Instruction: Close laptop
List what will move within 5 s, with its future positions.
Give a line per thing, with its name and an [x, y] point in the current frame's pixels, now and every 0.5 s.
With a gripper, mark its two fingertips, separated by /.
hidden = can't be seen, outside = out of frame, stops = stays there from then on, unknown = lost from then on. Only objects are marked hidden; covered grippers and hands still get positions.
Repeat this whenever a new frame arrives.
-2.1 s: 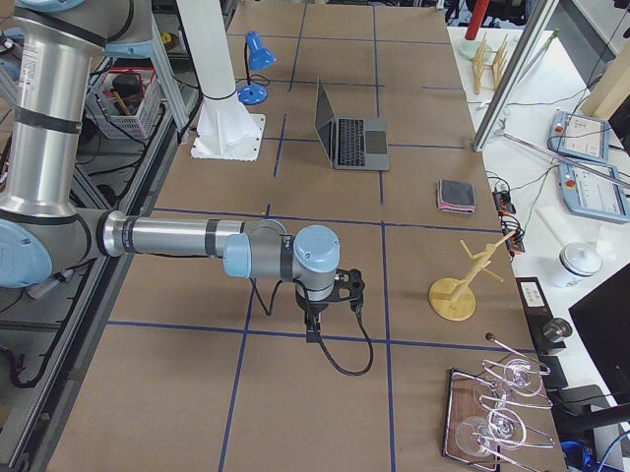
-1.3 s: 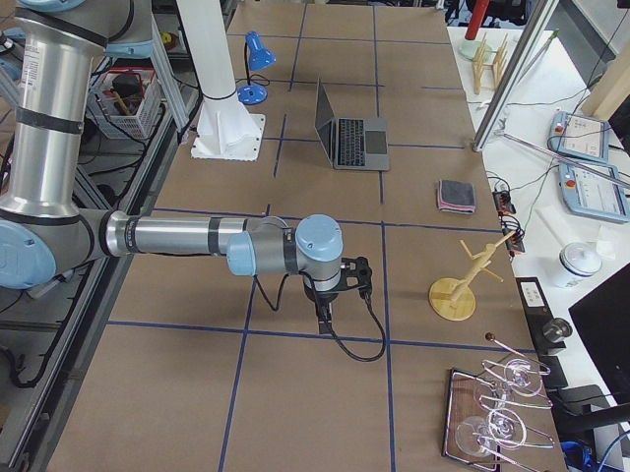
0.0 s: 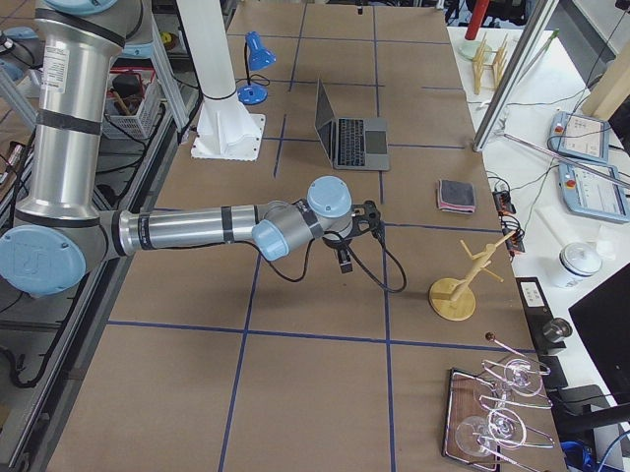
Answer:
left gripper: [346, 272]/[346, 269] [330, 243]/[330, 240] [313, 213]/[314, 211] [299, 189]/[301, 187] [289, 171]/[291, 169] [282, 155]/[284, 153] [287, 146]/[289, 144] [293, 144]/[295, 142] [300, 142]/[302, 140] [306, 140]/[308, 138] [312, 138]/[314, 136]
right gripper: [359, 14]/[361, 13] [350, 30]/[352, 29] [341, 47]/[343, 46] [331, 63]/[334, 62] [321, 77]/[323, 76] [313, 89]/[315, 88] [310, 93]/[313, 92] [310, 93]/[313, 92] [310, 93]/[313, 92] [313, 93]/[315, 92] [319, 91]/[321, 90]

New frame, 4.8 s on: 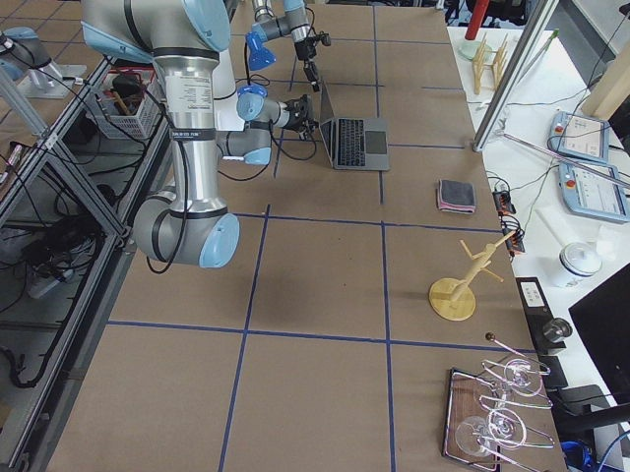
grey laptop: [350, 135] [352, 134] [354, 134] [356, 134] [357, 134] [359, 134] [360, 136] [360, 139] stops
left gripper: [309, 139]/[311, 137] [317, 137]/[319, 135] [325, 135]/[327, 133] [333, 133]/[335, 131] [342, 136]/[344, 134] [352, 139]/[354, 137] [358, 145]/[359, 143] [361, 153]/[363, 151] [364, 160]/[366, 159] [364, 167]/[366, 165] [360, 171]/[362, 169]
right gripper: [316, 91]/[318, 90] [323, 90]/[325, 89] [331, 88]/[332, 87] [338, 87]/[340, 86] [344, 90]/[346, 89] [350, 93]/[352, 92] [356, 99]/[358, 98] [362, 106]/[364, 105] [368, 113]/[370, 112] stops

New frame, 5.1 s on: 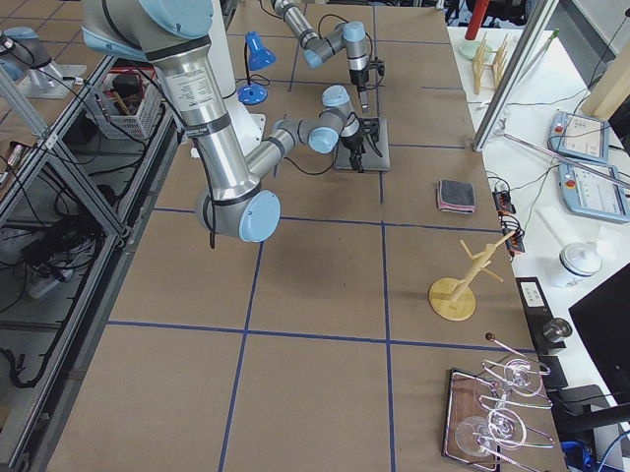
left gripper: [359, 172]/[361, 170] [364, 191]/[365, 189] [361, 227]/[362, 225] [352, 276]/[352, 274] [342, 324]/[342, 321] [333, 331]/[333, 328] stops
right gripper: [364, 112]/[366, 111] [353, 81]/[355, 80] outside outside outside outside outside outside outside outside outside

